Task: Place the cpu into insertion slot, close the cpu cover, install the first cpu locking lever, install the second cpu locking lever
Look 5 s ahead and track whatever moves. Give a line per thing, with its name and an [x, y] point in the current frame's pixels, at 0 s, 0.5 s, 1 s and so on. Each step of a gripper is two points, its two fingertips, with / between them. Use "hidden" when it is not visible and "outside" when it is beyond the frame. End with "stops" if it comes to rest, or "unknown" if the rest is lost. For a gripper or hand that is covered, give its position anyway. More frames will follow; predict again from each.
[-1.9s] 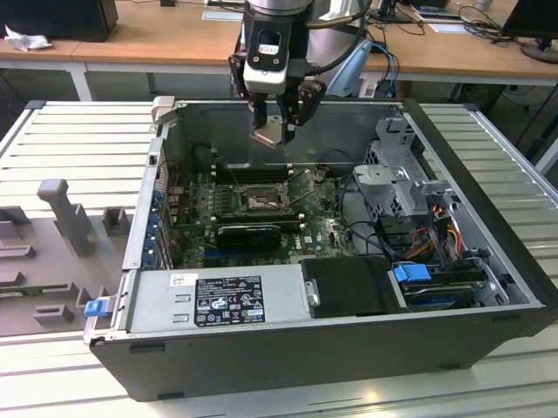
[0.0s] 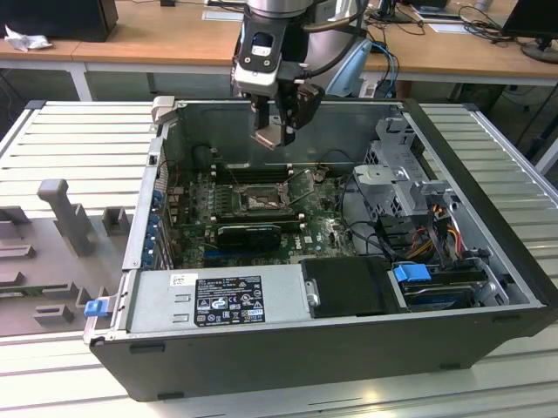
square silver CPU: [271, 137] [271, 137] [272, 138] [272, 140] [273, 142] [274, 143] [274, 145] [275, 146] [275, 148] [275, 150] [276, 153]
gripper: [286, 144]/[264, 130] [286, 145]/[265, 131] [285, 146]/[266, 132] [285, 149]/[267, 134] [285, 151]/[268, 135] [284, 153]/[269, 136] [284, 154]/[270, 137] [283, 156]/[272, 138] [282, 158]/[274, 140] [281, 160]/[275, 142] [281, 162]/[275, 144]

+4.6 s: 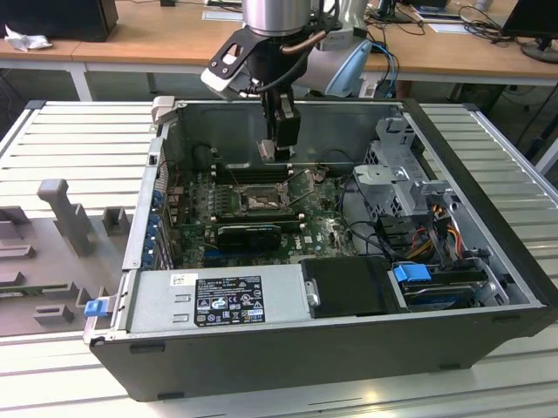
square silver CPU: [276, 151] [276, 154] [275, 158] [275, 162] [274, 166] [273, 172] [272, 178] [269, 183] [267, 186] [265, 189] [263, 195]
gripper: [281, 161]/[275, 143] [281, 164]/[275, 146] [280, 168]/[274, 150] [280, 173]/[274, 154] [279, 177]/[274, 158] [277, 183]/[273, 165] [276, 190]/[272, 171] [272, 195]/[269, 177] [268, 197]/[265, 179] [266, 201]/[264, 183] [264, 207]/[262, 189]

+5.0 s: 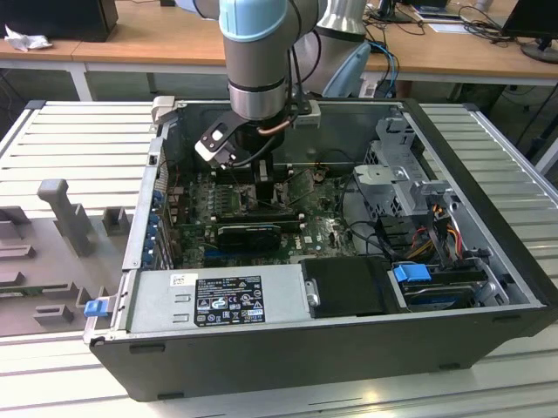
gripper: [264, 207]/[262, 189] [264, 207]/[262, 190] [264, 208]/[262, 190] [264, 208]/[262, 191] [264, 209]/[262, 189] [264, 206]/[262, 186] [263, 195]/[263, 194] stops

